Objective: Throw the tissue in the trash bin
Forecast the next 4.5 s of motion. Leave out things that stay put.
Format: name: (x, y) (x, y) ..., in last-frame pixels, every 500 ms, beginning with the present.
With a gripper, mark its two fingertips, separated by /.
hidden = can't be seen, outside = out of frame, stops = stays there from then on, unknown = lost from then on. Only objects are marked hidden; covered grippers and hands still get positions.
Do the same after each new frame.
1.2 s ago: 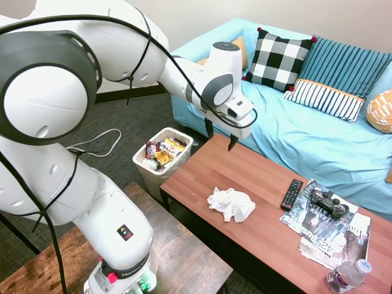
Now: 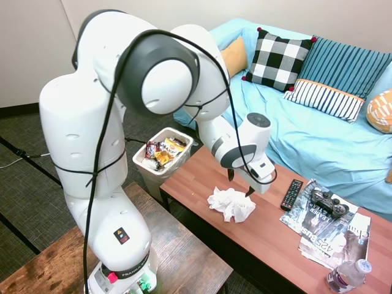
crumpled white tissue: (232, 205) (232, 205) (231, 206) (231, 206) (232, 206) (226, 204) (208, 181) (178, 155) (163, 141) (161, 142)
white robot gripper with black fingers: (231, 181)/(246, 196) (227, 193)/(241, 208) (227, 196)/(240, 210) (227, 199)/(237, 212) (228, 203)/(233, 209) (225, 201)/(228, 204) (210, 176)/(212, 179) (179, 148)/(182, 151) (162, 135)/(165, 138) (158, 136)/(163, 140)

